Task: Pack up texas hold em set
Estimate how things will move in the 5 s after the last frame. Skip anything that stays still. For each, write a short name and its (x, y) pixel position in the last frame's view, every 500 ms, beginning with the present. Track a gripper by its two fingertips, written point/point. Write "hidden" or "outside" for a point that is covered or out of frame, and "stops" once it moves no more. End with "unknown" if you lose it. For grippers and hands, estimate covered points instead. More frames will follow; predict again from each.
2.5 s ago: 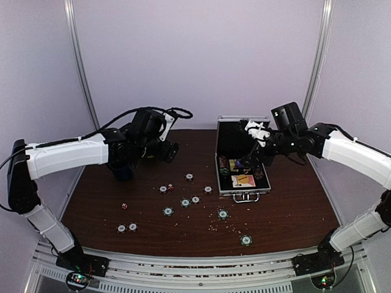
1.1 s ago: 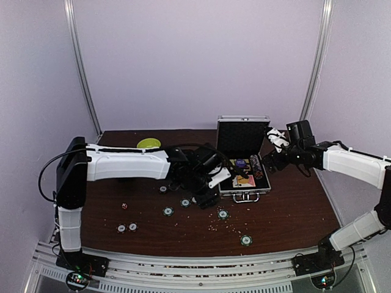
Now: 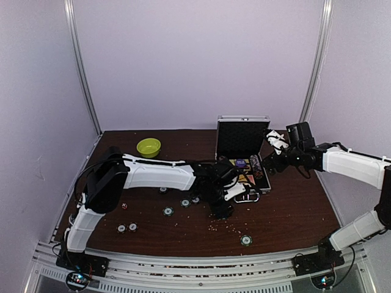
left gripper: (218, 218)/(231, 214) (216, 221)/(229, 219) (216, 222)/(228, 220) (207, 223)/(219, 223) (196, 226)/(208, 225) (186, 229)/(197, 228) (186, 230)/(196, 229) (185, 230)/(195, 229) (185, 230)/(194, 229) (177, 210)/(186, 207) (169, 212)/(177, 210)
right gripper: (263, 164)/(271, 173) (263, 165)/(271, 174) (262, 165)/(270, 175) (261, 167)/(269, 176) (259, 169)/(268, 178) (258, 171)/(266, 179) (257, 172)/(265, 180) (257, 173)/(265, 181) (255, 174)/(263, 182) (255, 174)/(263, 182) (253, 176)/(261, 184)

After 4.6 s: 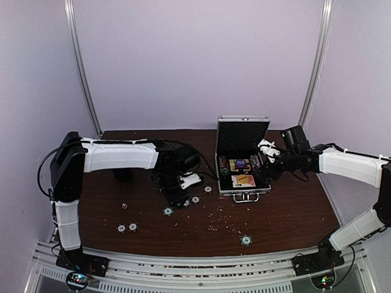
green poker chip: (168, 211) (168, 211) (168, 211) hidden hidden hidden (179, 209) hidden hidden hidden hidden
left gripper: (175, 207)/(185, 204) (167, 212)/(176, 211) (166, 215)/(174, 213) (166, 214)/(174, 213) (165, 215)/(173, 214) (166, 214)/(174, 212) (181, 207)/(189, 205) (212, 184)/(220, 180) (219, 183)/(227, 178) stops

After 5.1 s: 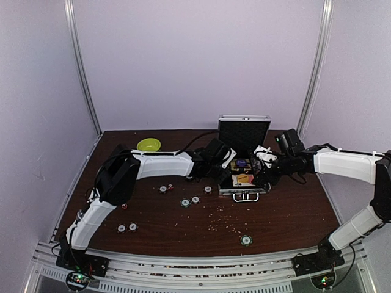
green poker chip: (185, 203) (185, 203) (185, 203) (185, 203) (185, 203) (186, 204) (191, 209) hidden (196, 211) stops
left gripper: (221, 183)/(229, 178) (220, 182)/(229, 177) (211, 180)/(222, 174) (195, 183)/(207, 176) (183, 202)/(194, 198) (181, 209)/(190, 207) (187, 215)/(196, 212) (193, 217)/(203, 215) (184, 173)/(196, 168) (170, 171)/(180, 164) (170, 171)/(180, 163)
right gripper: (252, 181)/(260, 188) (252, 181)/(260, 188) (252, 182)/(260, 188) (252, 183)/(261, 189) (251, 186)/(262, 192) (251, 187)/(263, 193) (250, 189)/(263, 195) (250, 191)/(263, 196) (250, 205)/(263, 206) (248, 229)/(259, 226) (248, 244)/(257, 237)

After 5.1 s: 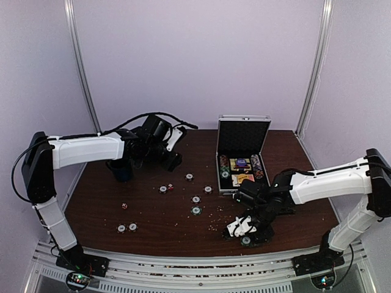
green poker chip: (196, 211) (196, 211) (196, 211) (196, 211) (196, 211) (197, 211) (204, 215) (210, 221) stops
green poker chip: (246, 240) (246, 240) (246, 240) (244, 235) (248, 224) (249, 223) (250, 222) (246, 217) (225, 211) (214, 220) (212, 221)
left gripper: (170, 171)/(180, 163) (170, 171)/(180, 163) (170, 171)/(180, 163) (176, 182)/(186, 177) (183, 202)/(194, 198) (188, 213)/(197, 209) (199, 217)/(208, 214) (189, 196)/(199, 195) (151, 145)/(160, 139) (148, 148)/(156, 142) (149, 149)/(157, 142)
right gripper: (248, 247)/(257, 239) (246, 247)/(252, 238) (244, 246)/(249, 237) (244, 239)/(247, 231) (247, 230)/(251, 221) (248, 229)/(252, 220) (249, 227)/(253, 218) (245, 223)/(248, 214) (223, 215)/(227, 207) (214, 226)/(218, 217) (211, 226)/(215, 217)

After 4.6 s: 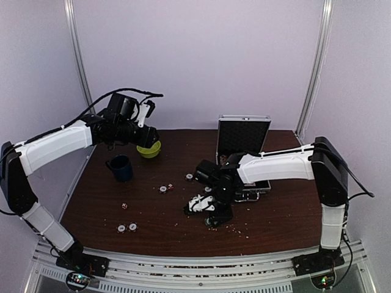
right gripper: (212, 226)/(216, 217) (211, 226)/(215, 217) (210, 226)/(214, 217) (209, 226)/(214, 218) (208, 224)/(220, 221) (213, 209)/(224, 206) (211, 217)/(222, 214) (209, 225)/(219, 221) (208, 225)/(216, 219) (208, 225)/(214, 217) (211, 220)/(216, 212)

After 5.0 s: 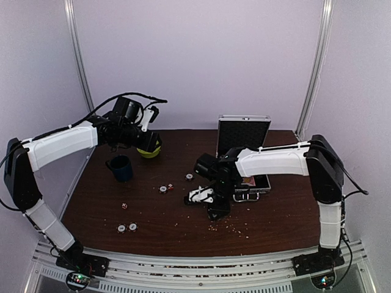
green poker chip: (213, 215) (219, 204) (220, 201) (220, 201) (220, 201) (220, 201) (219, 203) (218, 209) hidden (219, 209) hidden
right gripper: (211, 220)/(216, 212) (221, 188)/(227, 182) (223, 179)/(230, 174) (220, 197)/(227, 191) (219, 205)/(225, 198) (219, 205)/(224, 198) (218, 208)/(224, 201) (215, 214)/(222, 208) stops

